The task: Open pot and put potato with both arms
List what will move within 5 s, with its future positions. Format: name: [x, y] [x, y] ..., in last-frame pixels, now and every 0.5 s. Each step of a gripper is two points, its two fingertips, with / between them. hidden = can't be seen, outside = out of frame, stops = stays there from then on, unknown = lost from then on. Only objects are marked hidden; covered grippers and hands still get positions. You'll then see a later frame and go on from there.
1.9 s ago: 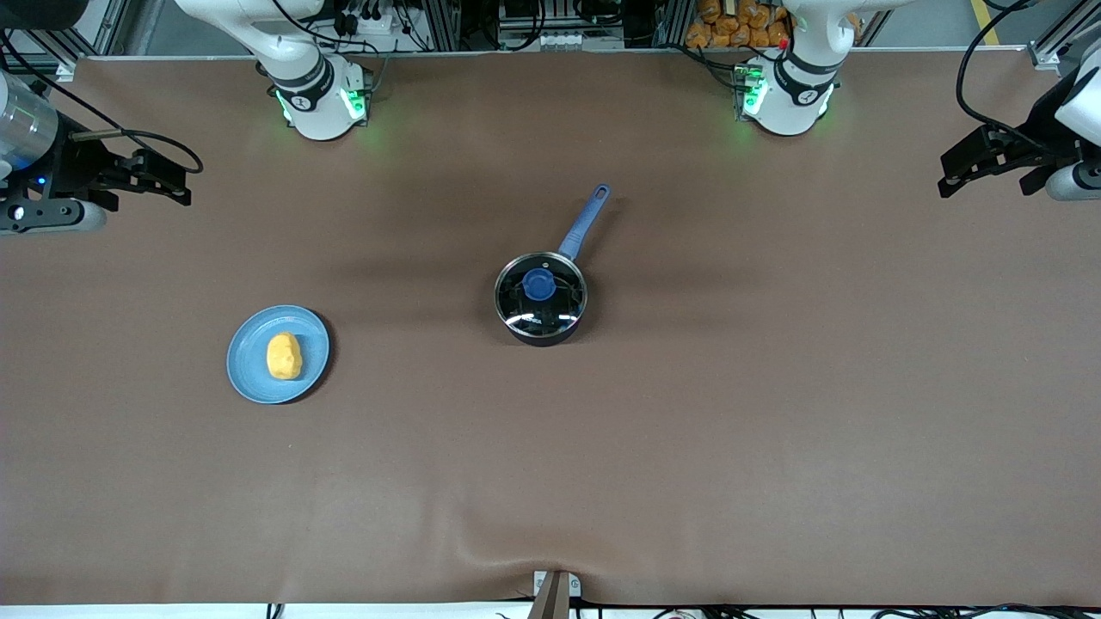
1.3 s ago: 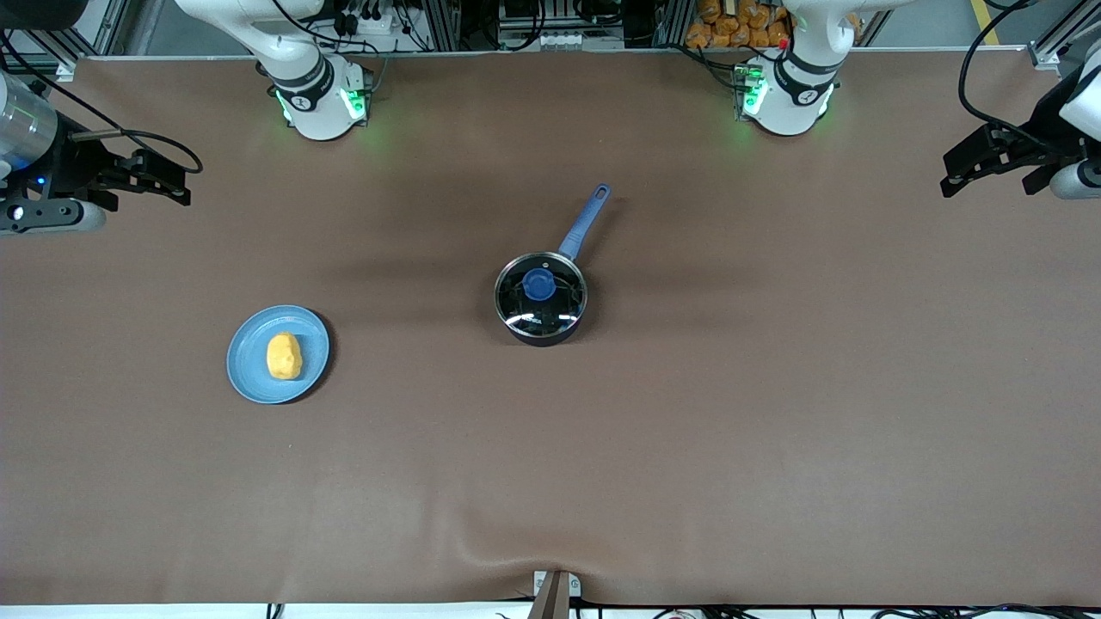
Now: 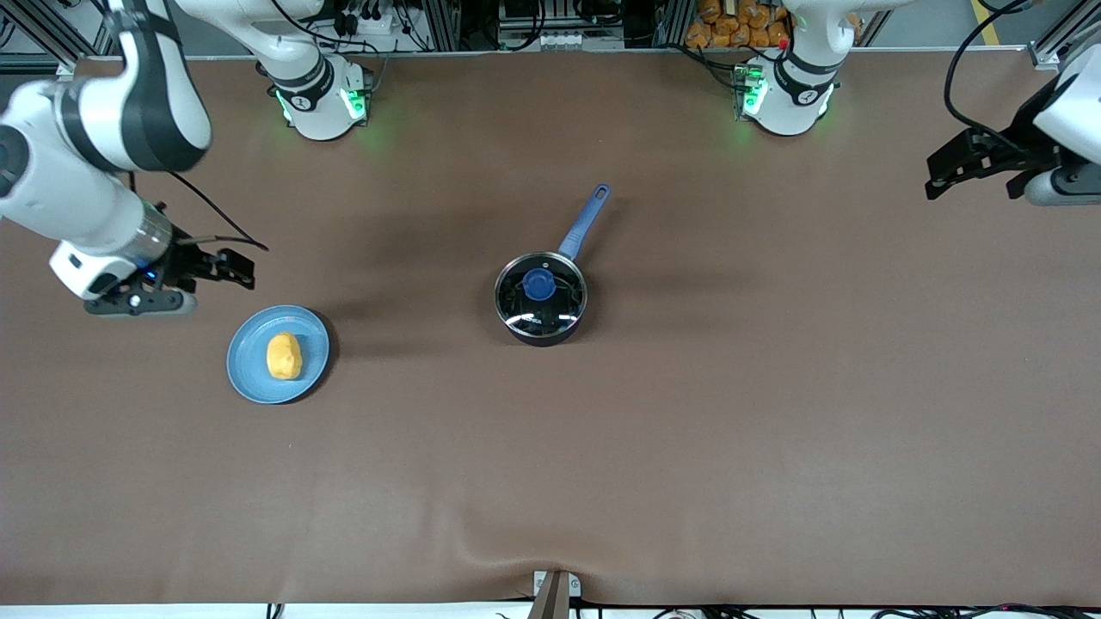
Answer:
yellow potato: [284, 356] [284, 356] [284, 356] [284, 356] [284, 356] [270, 353] [223, 295] [180, 236] [162, 213] [162, 213] [175, 216]
glass lid with blue knob: [540, 294] [540, 294] [540, 294] [540, 294] [540, 294] [540, 294] [540, 294] [540, 294] [540, 295] [545, 310] [608, 336]
robot's left gripper: [930, 194]/[1005, 193] [858, 220]/[927, 217] [754, 252]/[818, 247] [648, 275]/[709, 266] [582, 291]/[638, 281] [531, 292]/[582, 280] [515, 294]/[563, 281] [515, 296]/[561, 283] [522, 296]/[552, 287] [525, 308]/[556, 299] [597, 335]/[632, 323]
robot's right gripper: [195, 288]/[250, 284] [228, 323]/[277, 320] [240, 346]/[287, 344] [258, 353]/[302, 351] [268, 359]/[298, 358] [260, 354]/[286, 353] [212, 292]/[242, 290] [170, 228]/[204, 225] [150, 208]/[186, 205] stops

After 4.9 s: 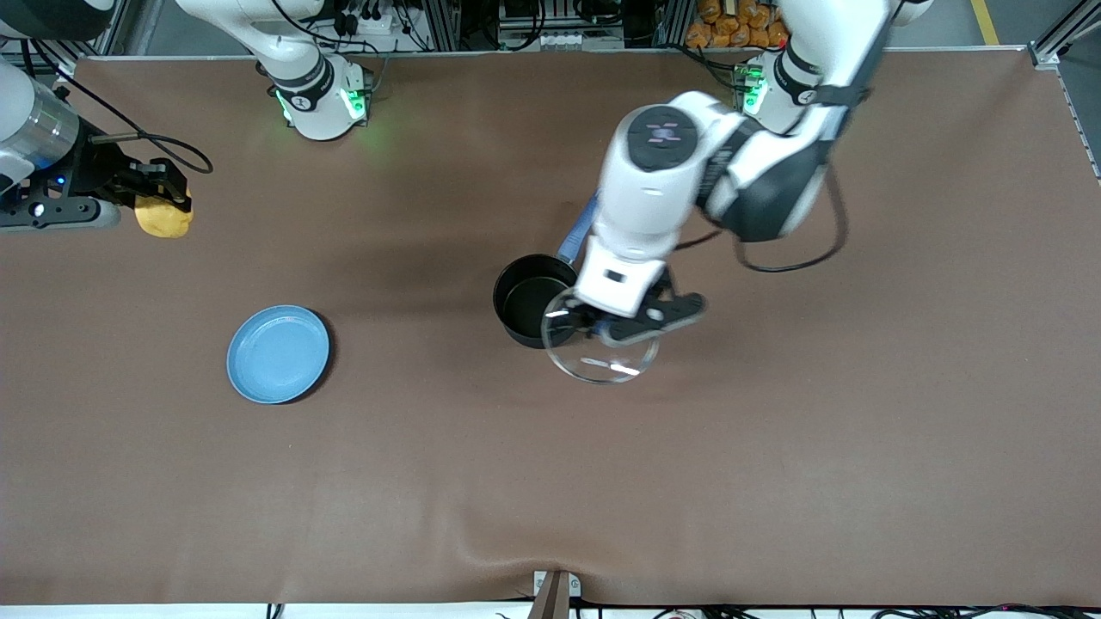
yellow potato: [162, 213] [277, 234] [393, 256] [498, 278] hidden [532, 309] stops
glass lid with blue knob: [600, 335] [668, 343] [736, 350] [796, 354] [804, 345] [799, 342] stops
robot's left gripper: [585, 332]/[620, 320] [690, 356]/[727, 347] [773, 366]/[807, 359] [788, 357]/[820, 353] [805, 346]/[836, 344] [795, 342]/[824, 341] [793, 346]/[836, 343] [830, 386]/[880, 382] [878, 388]/[938, 383] [907, 337]/[976, 331] [917, 278]/[988, 272]
robot's right gripper: [151, 208]/[187, 205] [219, 211]/[254, 210] [399, 235]/[431, 237] [484, 276]/[512, 278] [514, 304]/[540, 305] [516, 306]/[548, 308] [501, 300]/[547, 304] [430, 233]/[488, 241] [240, 190]/[312, 191] [54, 192]/[130, 179] [65, 229]/[138, 214]

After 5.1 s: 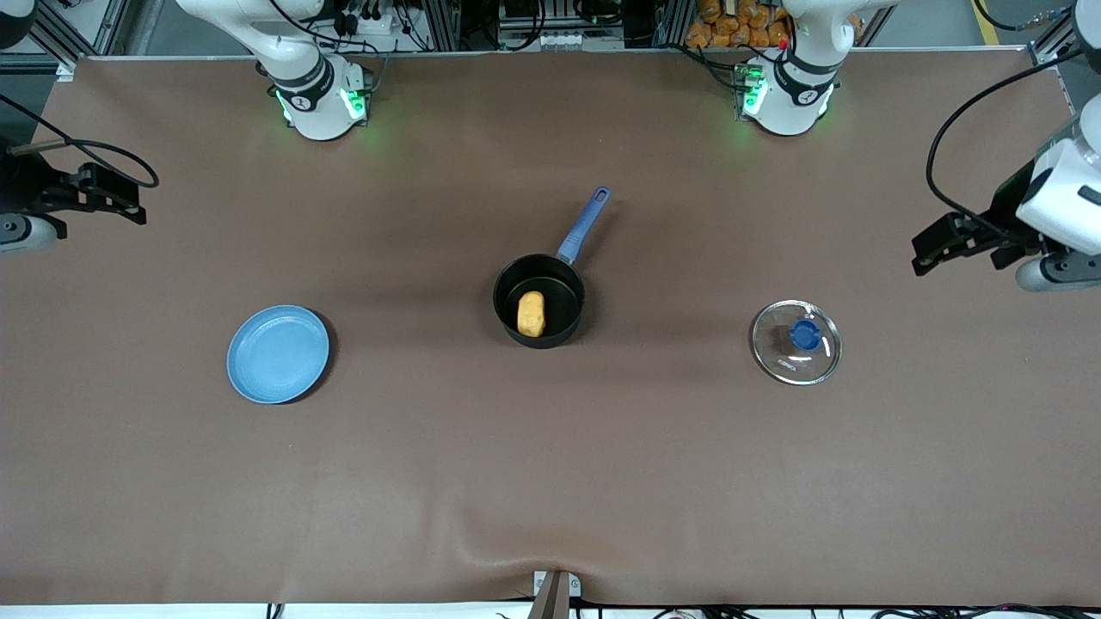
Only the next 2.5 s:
robot's left gripper: [919, 271]/[991, 264] [933, 221]/[1008, 214] [932, 196]/[1009, 195] stops

